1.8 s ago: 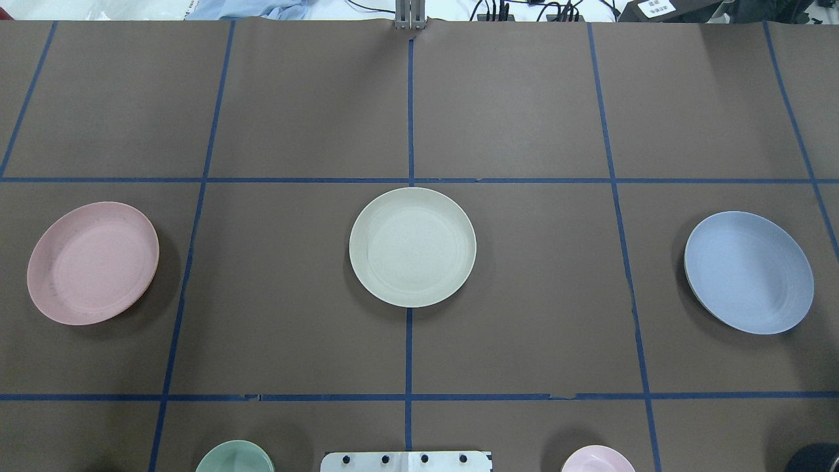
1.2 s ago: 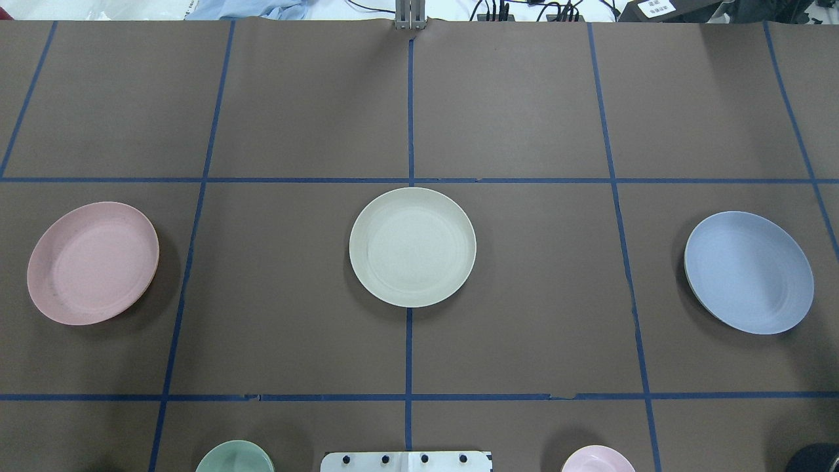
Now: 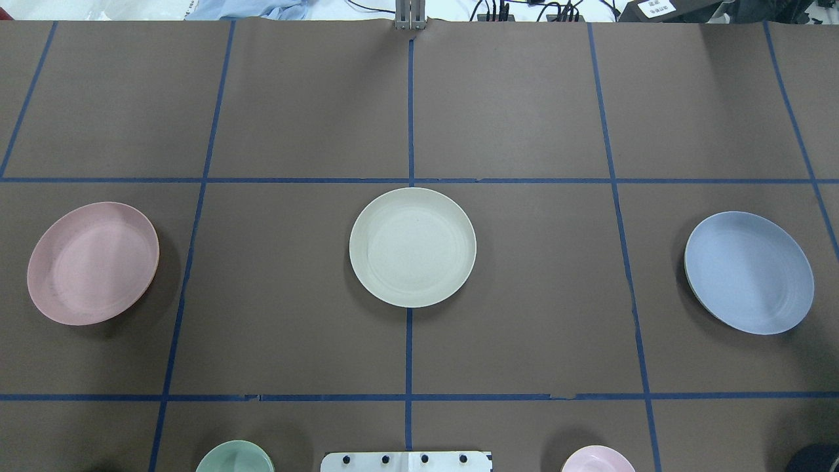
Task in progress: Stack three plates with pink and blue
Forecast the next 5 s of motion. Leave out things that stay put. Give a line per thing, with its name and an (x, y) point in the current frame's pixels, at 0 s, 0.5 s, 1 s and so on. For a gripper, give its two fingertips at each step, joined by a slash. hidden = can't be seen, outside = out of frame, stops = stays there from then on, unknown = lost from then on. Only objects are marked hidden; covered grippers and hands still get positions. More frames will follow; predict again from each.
pink plate: (93, 262) (93, 262) (93, 262) (99, 265) (108, 255) (149, 224) (280, 200) (391, 224) (410, 238) (415, 246) (416, 246)
robot's left gripper: outside outside/(31, 205) (35, 225)/(68, 239) (56, 236)/(63, 239) (54, 234)/(56, 235) (72, 181)/(73, 182) (205, 157)/(206, 157) (334, 209)/(336, 209) (358, 227)/(360, 227) (352, 228)/(363, 228) (306, 203)/(349, 209)

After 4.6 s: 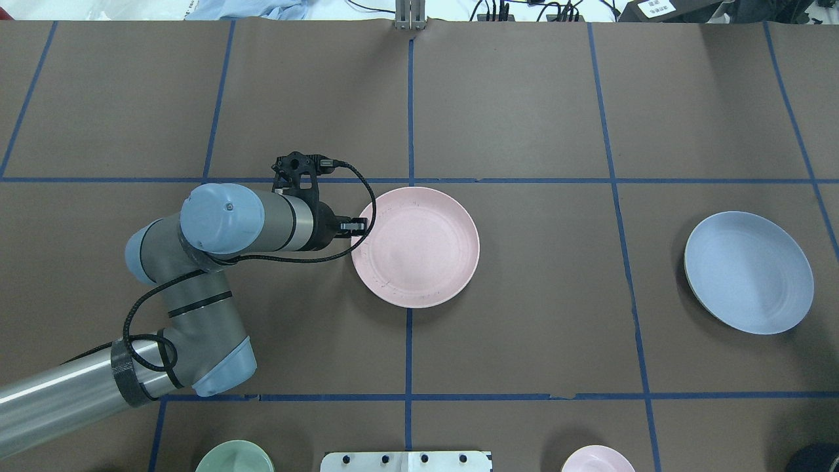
blue plate: (749, 273) (749, 273) (749, 273) (749, 273) (749, 273) (726, 254) (687, 222) (620, 189) (507, 185) (429, 214) (416, 239)
robot's left gripper: (349, 227)/(365, 228) (296, 197)/(340, 205) (165, 143)/(202, 169) (104, 126)/(138, 159) stops
robot's right gripper: outside outside (818, 215)/outside (798, 254)/(837, 253) (786, 271)/(815, 269) (792, 275)/(798, 275) (760, 244)/(763, 244) (681, 185)/(683, 185) (555, 182)/(557, 182) (480, 221)/(482, 222) (471, 240)/(474, 240)

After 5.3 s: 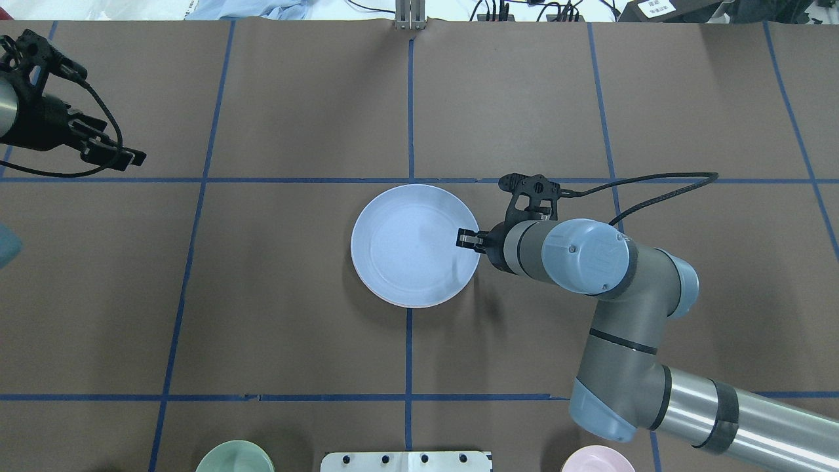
robot's left gripper: (106, 129)/(142, 159) (103, 131)/(139, 160) (70, 122)/(108, 151) outside outside outside outside outside stops
robot's right gripper: (463, 241)/(481, 245) (469, 205)/(517, 215) (575, 142)/(625, 143) (779, 137)/(825, 125) outside outside outside stops

